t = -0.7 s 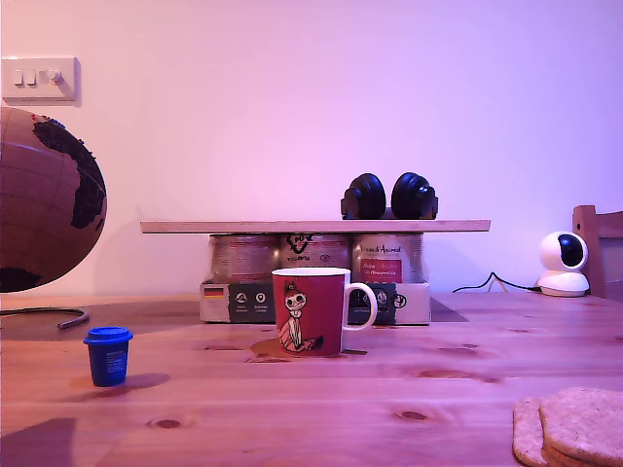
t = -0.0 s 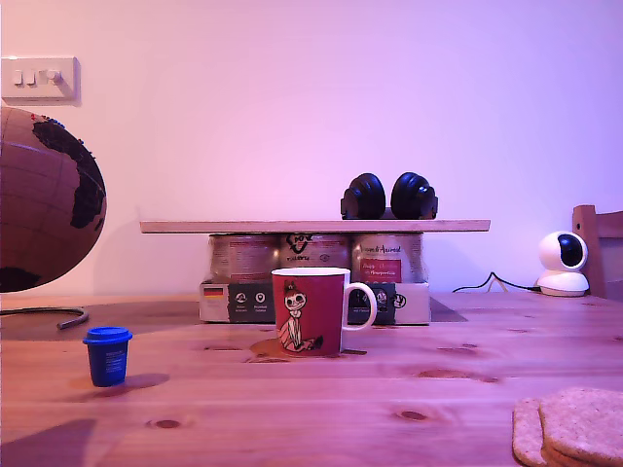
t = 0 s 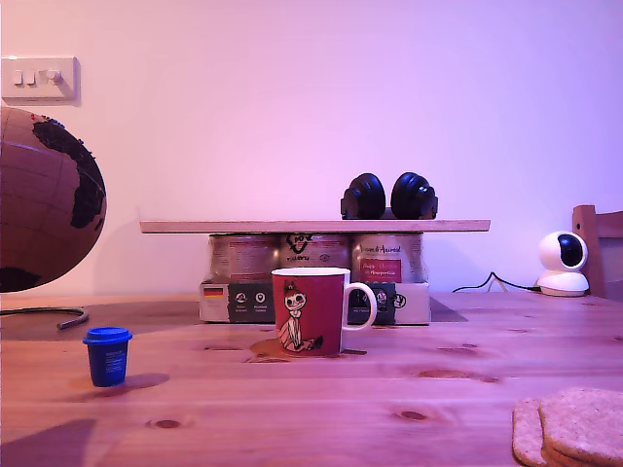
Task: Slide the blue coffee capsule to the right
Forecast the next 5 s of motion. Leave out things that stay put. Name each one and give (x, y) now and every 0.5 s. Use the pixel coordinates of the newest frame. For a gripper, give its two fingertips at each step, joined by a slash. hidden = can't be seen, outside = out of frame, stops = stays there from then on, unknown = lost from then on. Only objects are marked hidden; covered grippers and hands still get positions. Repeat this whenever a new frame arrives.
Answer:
blue coffee capsule: (108, 356) (107, 356) (106, 356) (106, 356) (106, 356) (106, 356) (112, 356) (135, 356) (160, 355) (197, 354) (242, 351)
black robot gripper: outside outside outside (14, 330)/(18, 322) (33, 352)/(38, 345) (65, 361)/(70, 355) (89, 359)/(93, 352) (110, 361)/(114, 354) (136, 370)/(140, 363) (173, 367)/(178, 359) (219, 350)/(224, 343)

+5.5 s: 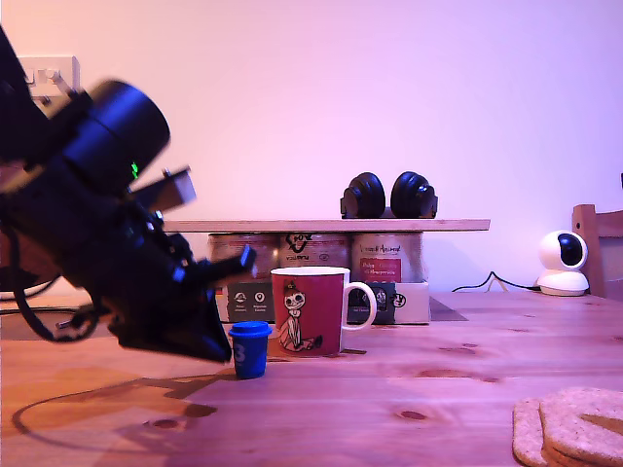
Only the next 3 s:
blue coffee capsule: (250, 348) (260, 346) (287, 349) (305, 353) stops
black robot gripper: (226, 361)/(231, 354) (240, 344)/(245, 337) (240, 345)/(245, 338) (236, 346)/(240, 339) (208, 284)/(213, 277) (120, 215)/(125, 207) (7, 168)/(12, 161)

